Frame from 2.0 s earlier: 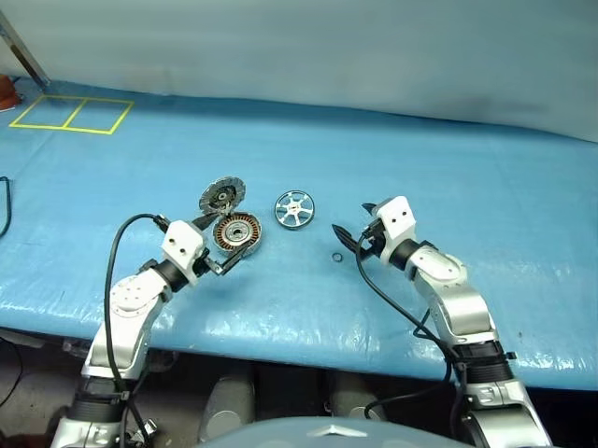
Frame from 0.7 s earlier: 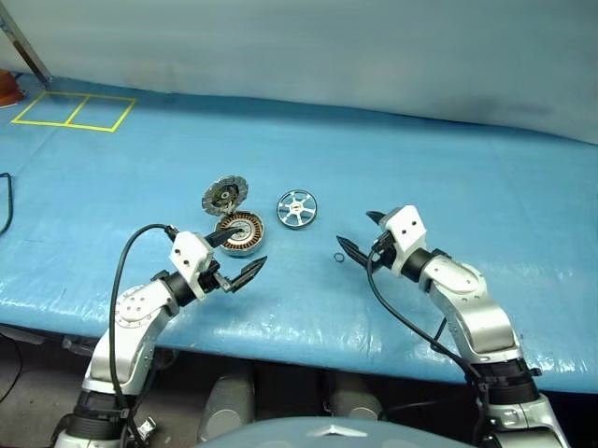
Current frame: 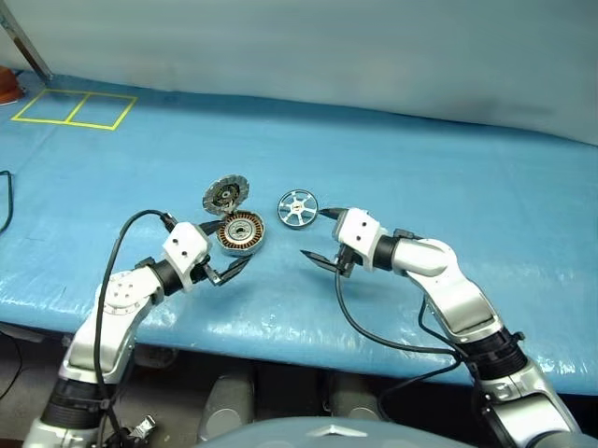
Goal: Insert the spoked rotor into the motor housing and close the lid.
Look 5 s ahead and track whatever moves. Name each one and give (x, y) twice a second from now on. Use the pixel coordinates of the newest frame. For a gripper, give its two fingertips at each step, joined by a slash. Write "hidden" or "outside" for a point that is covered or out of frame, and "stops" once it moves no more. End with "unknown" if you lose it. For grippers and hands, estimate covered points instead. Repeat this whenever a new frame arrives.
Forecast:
round motor housing with copper coils: (240, 232) (238, 232) (238, 232) (238, 232) (239, 232) (236, 236) (259, 246) (281, 256) stops
hinged metal housing lid: (226, 194) (224, 194) (224, 194) (224, 193) (226, 193) (226, 199) (254, 206) (282, 214) stops
left gripper: (227, 221)/(253, 254) (234, 217)/(254, 254) (239, 219)/(239, 259) (237, 224)/(222, 269) (239, 220)/(223, 264) (240, 221)/(227, 258) (255, 228)/(239, 267) (271, 234)/(252, 275) (276, 240)/(266, 282) (275, 250)/(277, 292) (268, 252)/(284, 290)
right gripper: (318, 212)/(300, 250) (342, 239)/(322, 274) (351, 230)/(331, 266) (355, 221)/(335, 259) (354, 220)/(335, 257) (357, 217)/(335, 252) (371, 221)/(345, 254) (385, 225)/(355, 255) (379, 229)/(350, 257) (367, 237)/(339, 261) (352, 245)/(328, 266)

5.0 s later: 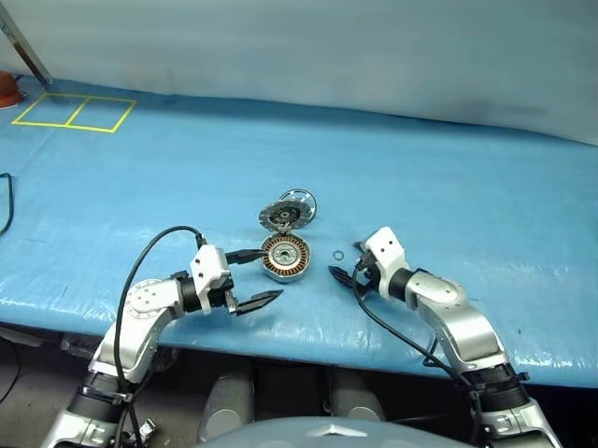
small metal ring: (338, 255) (340, 254) (316, 252) (286, 256) stops
left gripper: (268, 252)/(284, 290) (247, 240)/(268, 274) (239, 245)/(261, 275) (237, 246)/(260, 274) (235, 247)/(259, 275) (235, 246)/(258, 274) (234, 246)/(257, 274) (233, 245)/(257, 273) (231, 246)/(255, 273) (229, 243)/(254, 269) (225, 237)/(251, 263)
right gripper: (352, 245)/(328, 266) (345, 249)/(334, 259) (319, 247)/(313, 258) (292, 250)/(286, 261) (286, 250)/(280, 259) (286, 249)/(280, 259) (288, 245)/(276, 266) (283, 248)/(278, 258) (281, 250)/(278, 256) stops

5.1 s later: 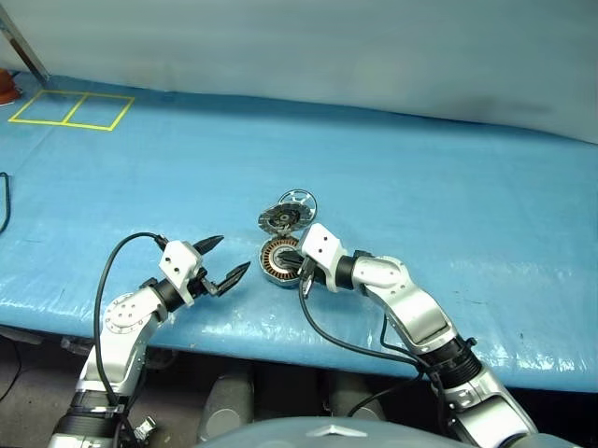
left gripper: (224, 236)/(250, 261) (204, 194)/(227, 211) (250, 155)/(264, 170) (273, 178)/(282, 200) (279, 193)/(277, 214) (279, 197)/(274, 223) (279, 197)/(278, 220) (274, 206)/(273, 227) (257, 212)/(263, 239) (244, 219)/(257, 250) (249, 231)/(265, 263)
right gripper: (280, 253)/(278, 258) (310, 231)/(307, 236) (332, 231)/(329, 235) (345, 239)/(343, 243) (349, 239)/(346, 243) (348, 239)/(345, 242) (347, 238)/(345, 242) (344, 231)/(341, 235) (337, 211)/(333, 215) (327, 197)/(323, 202) (310, 204)/(305, 212)

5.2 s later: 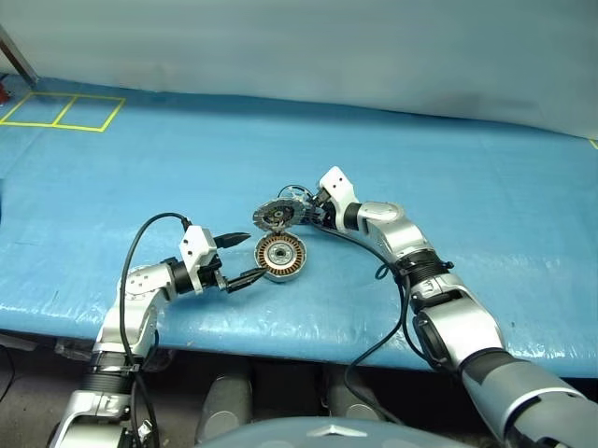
spoked metal rotor: (295, 203) (295, 204) (295, 204) (292, 204) (291, 204) (292, 204) (300, 200) (307, 209) (313, 227) (310, 242) (295, 246)
left gripper: (251, 235)/(268, 269) (250, 233)/(268, 267) (249, 233)/(268, 266) (244, 234)/(265, 265) (242, 234)/(263, 264) (240, 234)/(262, 264) (239, 233)/(262, 263) (240, 236)/(262, 266) (244, 241)/(264, 271) stops
right gripper: (303, 207)/(298, 217) (310, 206)/(306, 213) (311, 202)/(307, 207) (303, 201)/(298, 209) (303, 201)/(298, 209) (304, 201)/(300, 209) (312, 203)/(308, 209) (318, 216)/(314, 222) (324, 236)/(320, 242) (322, 252)/(317, 259) (307, 255)/(302, 261)

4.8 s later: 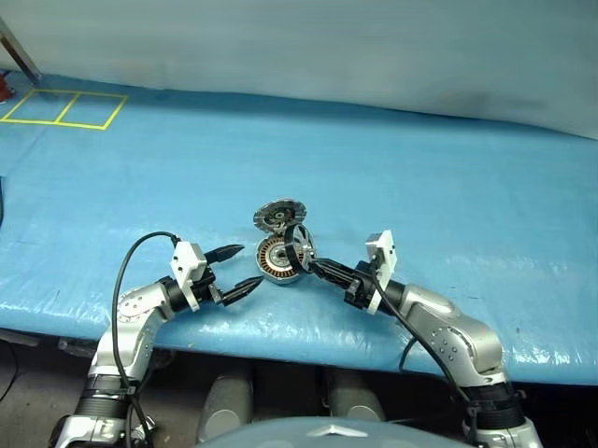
spoked metal rotor: (300, 248) (292, 248) (286, 249) (279, 250) (278, 250) (277, 250) (277, 251) (277, 250) (280, 247) stops
right gripper: (314, 259)/(308, 265) (305, 256)/(299, 262) (304, 253)/(297, 262) (304, 248)/(296, 259) (294, 239)/(286, 252) (286, 235)/(277, 246) (284, 237)/(276, 247) (283, 238)/(276, 246) (284, 236)/(280, 244) stops

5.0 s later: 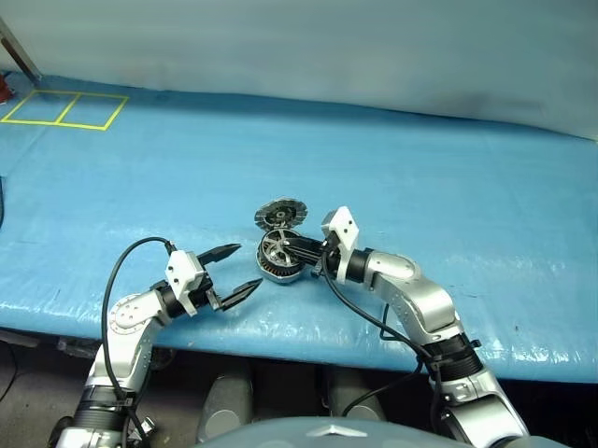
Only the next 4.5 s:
hinged metal housing lid: (281, 214) (280, 216) (279, 217) (278, 226) (279, 238) (281, 249) (281, 254) stops
right gripper: (287, 238)/(282, 246) (280, 222)/(274, 230) (274, 200)/(269, 206) (263, 196)/(258, 201) (274, 213)/(267, 221) (286, 229)/(277, 240) (289, 235)/(273, 255) (286, 234)/(268, 259) stops

